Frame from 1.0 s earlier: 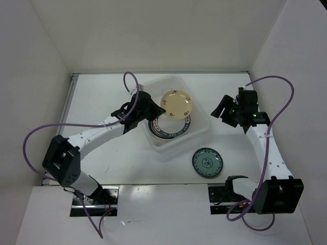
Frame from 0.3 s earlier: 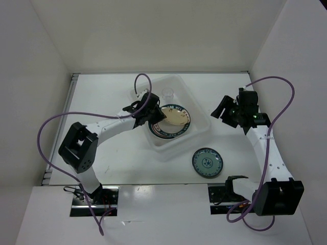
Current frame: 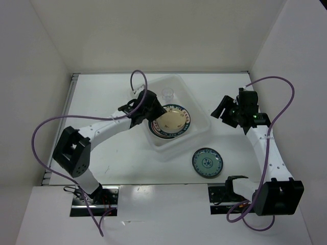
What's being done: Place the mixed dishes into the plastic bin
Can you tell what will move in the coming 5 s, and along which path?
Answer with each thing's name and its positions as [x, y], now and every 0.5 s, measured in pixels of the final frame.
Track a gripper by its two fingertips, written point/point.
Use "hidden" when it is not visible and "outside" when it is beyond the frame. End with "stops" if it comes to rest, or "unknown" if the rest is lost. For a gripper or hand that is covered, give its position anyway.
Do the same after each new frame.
small blue patterned plate: [207, 162] [207, 162] [207, 162] [207, 162] [207, 162] [211, 163] [207, 164] [196, 165] [181, 136] [155, 105] [162, 115]
robot's left gripper: [159, 115]/[166, 111] [173, 124]/[183, 121] [181, 165]/[191, 162] [187, 168]/[197, 162] [193, 175]/[200, 169] [201, 172]/[201, 172] [195, 172]/[195, 172] [185, 172]/[185, 172] [169, 144]/[169, 144] [147, 113]/[147, 113] [153, 121]/[155, 120]
robot's right gripper: [212, 114]/[223, 120] [213, 114]/[223, 120] [213, 114]/[224, 120] [213, 114]/[224, 120] [213, 114]/[224, 120] [213, 114]/[224, 119] [213, 113]/[225, 119] [214, 112]/[227, 119] [218, 110]/[233, 119] [222, 107]/[237, 117] [223, 107]/[238, 118]

